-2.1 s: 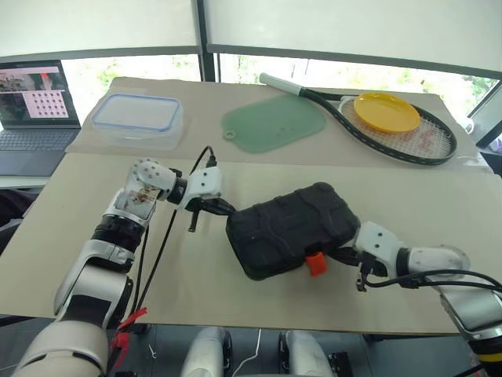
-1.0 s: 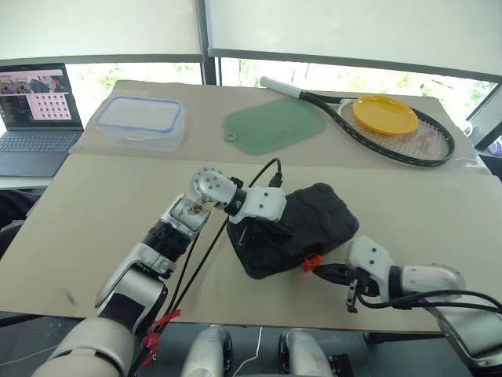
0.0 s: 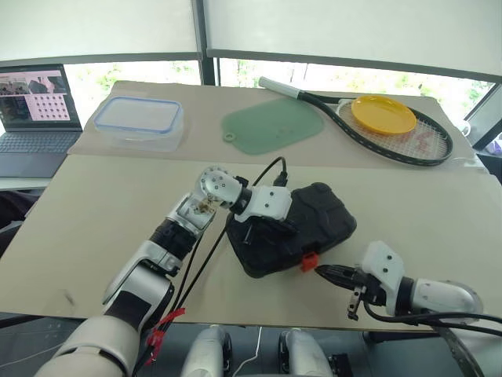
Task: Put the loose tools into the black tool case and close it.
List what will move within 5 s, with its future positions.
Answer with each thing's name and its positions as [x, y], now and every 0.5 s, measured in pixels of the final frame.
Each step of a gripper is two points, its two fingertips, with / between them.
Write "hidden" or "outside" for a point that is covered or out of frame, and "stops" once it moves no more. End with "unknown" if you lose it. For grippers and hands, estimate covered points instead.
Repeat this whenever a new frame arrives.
right gripper: [315, 270]/[316, 268] [304, 272]/[306, 270] [299, 267]/[304, 263] [302, 273]/[313, 264] [290, 269]/[315, 254] [297, 263]/[312, 256] [300, 265]/[314, 258] [300, 267]/[318, 255] [299, 267]/[310, 259] [298, 266]/[303, 262] [298, 266]/[304, 262]

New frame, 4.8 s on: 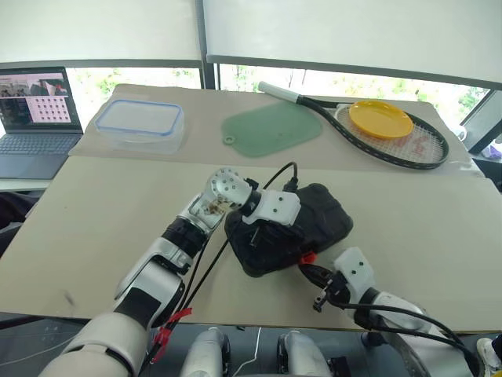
right gripper: [298, 265]/[300, 264] [297, 266]/[309, 258] [296, 266]/[317, 252] [300, 262]/[317, 252] [304, 263]/[318, 255] [305, 263]/[319, 256] [309, 265]/[323, 258] [305, 267]/[325, 254] [311, 284]/[313, 282] [300, 267]/[302, 265] [299, 265]/[301, 262]

